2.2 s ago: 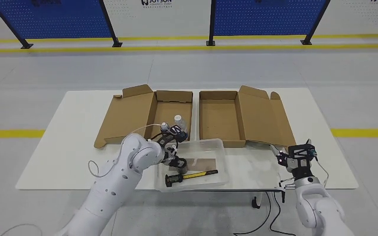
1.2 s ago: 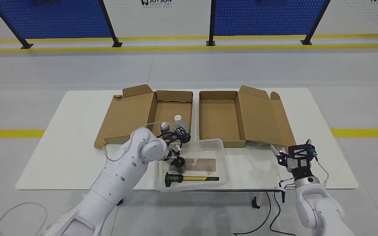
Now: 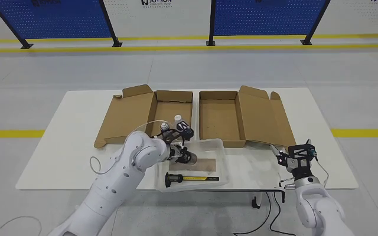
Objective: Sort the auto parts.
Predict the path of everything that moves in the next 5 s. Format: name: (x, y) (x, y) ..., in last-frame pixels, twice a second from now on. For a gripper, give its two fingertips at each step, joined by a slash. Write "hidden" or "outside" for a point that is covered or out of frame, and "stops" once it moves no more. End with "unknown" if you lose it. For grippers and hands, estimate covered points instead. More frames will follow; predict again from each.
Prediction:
dark metal cylindrical sleeve: (190, 158) (190, 162) (182, 158) (168, 148) (158, 139) (152, 132) (152, 132) (153, 132) stops
robot's left gripper: (185, 154)/(186, 154) (186, 159)/(186, 160) (180, 155)/(181, 156) (159, 145)/(160, 145) (152, 135)/(153, 136) (146, 128)/(147, 128) (148, 129)/(148, 129) (150, 129)/(151, 129) (152, 129)/(153, 130) (152, 131)/(153, 131) (147, 127)/(156, 132)

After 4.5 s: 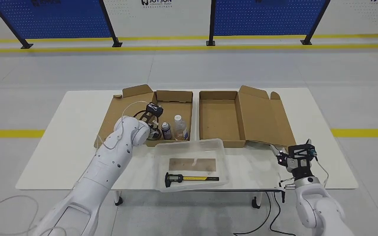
robot's left gripper: (152, 131)/(153, 131) (147, 127)/(156, 132) (143, 119)/(158, 127) (125, 114)/(158, 126) (113, 124)/(151, 132) (103, 138)/(144, 143) stops
robot's right gripper: (270, 145)/(309, 140) (270, 145)/(309, 140) (270, 145)/(309, 140) (270, 145)/(309, 140) (270, 145)/(309, 140) (270, 145)/(309, 140) (270, 145)/(309, 140) (251, 143)/(286, 130) (222, 147)/(244, 120) (222, 130)/(240, 102) (222, 130)/(240, 102)

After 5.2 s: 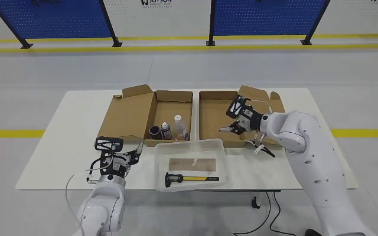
robot's left gripper: (104, 139)/(144, 143) (104, 139)/(144, 143) (98, 138)/(139, 140) (76, 134)/(118, 133) stops
robot's right gripper: (220, 130)/(238, 101) (202, 142)/(213, 107) (191, 160)/(201, 128) (179, 174)/(188, 144) (178, 180)/(186, 151) (177, 182)/(186, 152) (171, 183)/(186, 155) (174, 180)/(187, 158) (176, 177)/(184, 163) (176, 183)/(182, 170) (178, 185)/(184, 170)

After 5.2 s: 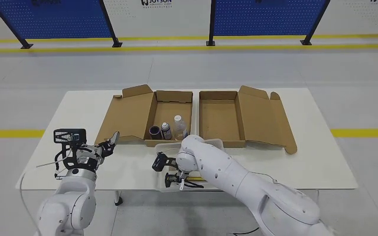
black and yellow caliper: (189, 179) (187, 175) (184, 170) (185, 164) (187, 159) (188, 144) (198, 126) (210, 119) (220, 116) (229, 114) (229, 117)
robot's right gripper: (178, 184)/(184, 170) (178, 180)/(181, 174) (172, 171)/(175, 165) (173, 164)/(177, 157) (180, 159)/(184, 153) (176, 142)/(181, 135) (189, 121)/(195, 115) (207, 110)/(214, 106) (219, 101)/(226, 98) (224, 105)/(230, 104) (225, 108)/(231, 106)

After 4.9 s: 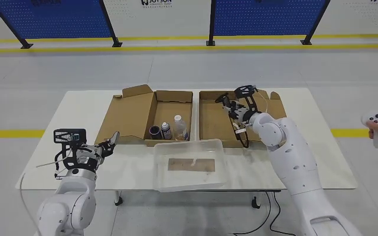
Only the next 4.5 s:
robot's right gripper: (225, 107)/(231, 106) (226, 110)/(232, 109) (224, 112)/(236, 111) (217, 110)/(239, 105) (219, 110)/(245, 98) (239, 123)/(268, 113) (247, 133)/(275, 123) stops

